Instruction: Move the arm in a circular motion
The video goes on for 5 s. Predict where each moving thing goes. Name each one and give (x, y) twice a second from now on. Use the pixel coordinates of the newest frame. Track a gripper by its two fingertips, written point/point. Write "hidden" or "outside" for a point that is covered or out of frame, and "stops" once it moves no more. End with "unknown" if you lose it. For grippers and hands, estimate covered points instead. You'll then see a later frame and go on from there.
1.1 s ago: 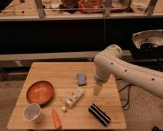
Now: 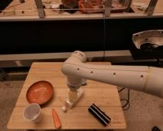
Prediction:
robot's right gripper: (71, 102)/(75, 84) (62, 91)/(63, 75) (61, 79)/(61, 65) (67, 72)/(67, 58) (82, 69)/(82, 56) (96, 74)/(98, 60) (101, 88)/(106, 72) (95, 102)/(101, 83) (74, 104)/(81, 85) (58, 98)/(62, 80) (60, 81)/(62, 65)

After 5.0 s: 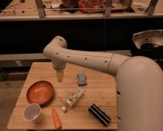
robot's right gripper: (60, 81)/(62, 65) (69, 71)/(68, 57) (84, 70)/(84, 56) (102, 78)/(104, 63) (114, 93)/(117, 75) (104, 100)/(108, 82) (84, 108)/(87, 87) (65, 105)/(66, 86) (58, 88)/(57, 72) (67, 76)/(66, 61) (84, 74)/(84, 60)

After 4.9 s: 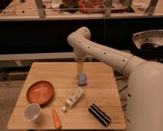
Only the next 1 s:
robot's right gripper: (79, 74)/(80, 60) (98, 80)/(100, 64) (111, 93)/(115, 76)

